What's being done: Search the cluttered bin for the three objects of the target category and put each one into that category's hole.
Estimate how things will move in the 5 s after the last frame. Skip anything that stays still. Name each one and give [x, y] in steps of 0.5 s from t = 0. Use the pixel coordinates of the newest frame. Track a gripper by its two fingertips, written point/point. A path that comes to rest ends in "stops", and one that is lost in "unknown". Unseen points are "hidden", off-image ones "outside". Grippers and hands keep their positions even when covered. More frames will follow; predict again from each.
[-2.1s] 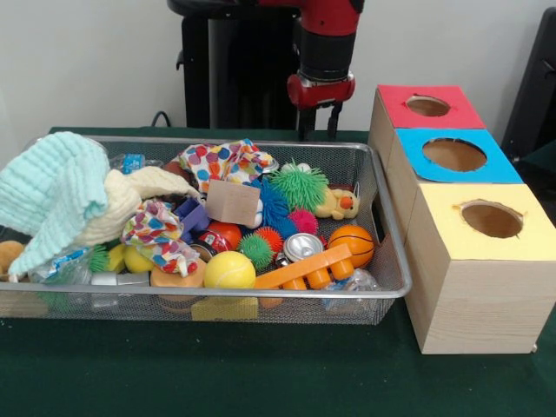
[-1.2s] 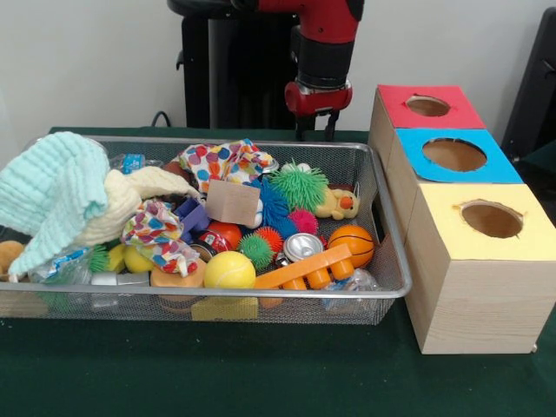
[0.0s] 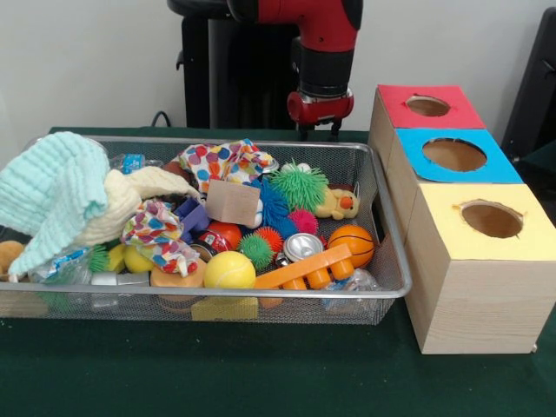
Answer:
gripper: [326, 155]/[307, 160] [324, 136]/[303, 139] [321, 113]/[298, 116] [328, 105]/[305, 107] [337, 107]/[314, 110] [338, 113]/[314, 114] [338, 123]/[312, 125] [345, 145]/[319, 147] [353, 162]/[329, 166] [352, 172]/[328, 176] [354, 190]/[331, 194]

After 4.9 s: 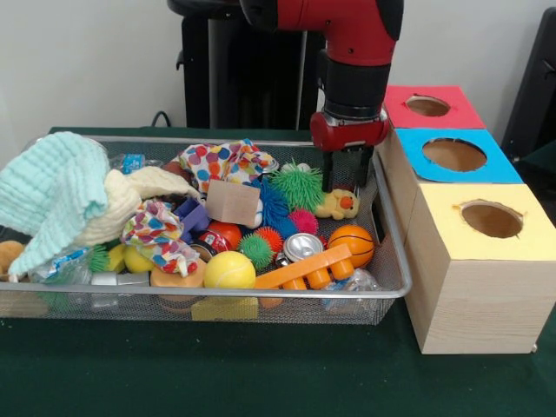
yellow plush duck: [336, 204] [336, 204] [336, 204] [337, 206] [337, 204] [337, 193] [339, 159] [350, 138] [342, 116] [344, 71] [377, 55]
gripper: [354, 185]/[331, 190] [348, 197]/[326, 201] [347, 199]/[325, 203] [335, 202]/[335, 202] [335, 202]/[335, 202] [338, 186]/[338, 186] [341, 149]/[341, 149] [351, 132]/[351, 132] [342, 108]/[342, 108] [341, 60]/[341, 60] [379, 49]/[379, 49]

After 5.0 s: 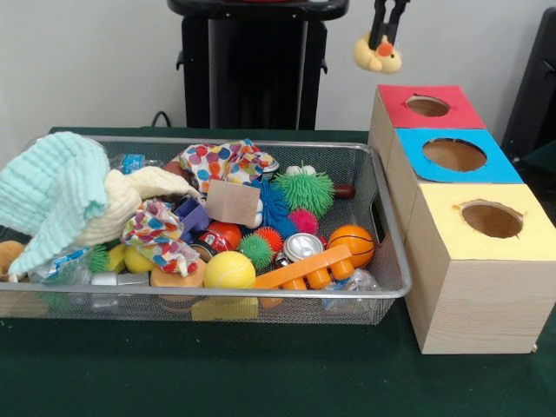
yellow plush duck: [377, 55] [378, 61] [361, 71] [356, 74] [361, 70] [364, 64] [381, 63] [395, 66] [406, 68] [414, 70] [413, 66]
gripper: [379, 49]/[379, 49] [381, 54]/[381, 54] [361, 66]/[361, 66] [356, 69]/[356, 69] [363, 65]/[363, 65] [366, 59]/[366, 59] [383, 58]/[383, 58] [396, 61]/[396, 61] [409, 66]/[409, 66] [416, 68]/[416, 68] [411, 62]/[411, 62]

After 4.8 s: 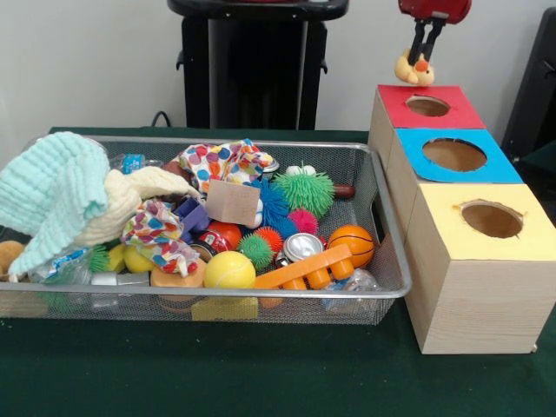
gripper: [415, 65]/[415, 65] [409, 58]/[409, 58] [418, 56]/[418, 56] [426, 56]/[426, 56] [434, 59]/[413, 56] [430, 60]/[409, 56] [434, 61]/[410, 59] [425, 68]/[397, 68] [417, 73]/[387, 76] [426, 71]/[394, 76] [414, 68]/[381, 73]

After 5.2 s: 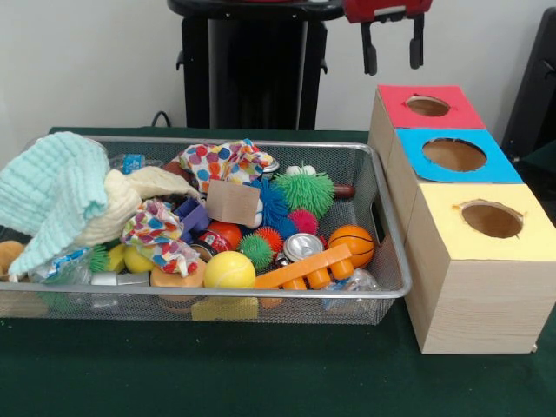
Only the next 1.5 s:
gripper: [407, 68]/[374, 73] [385, 71]/[352, 78] [348, 70]/[316, 76] [309, 55]/[277, 62]

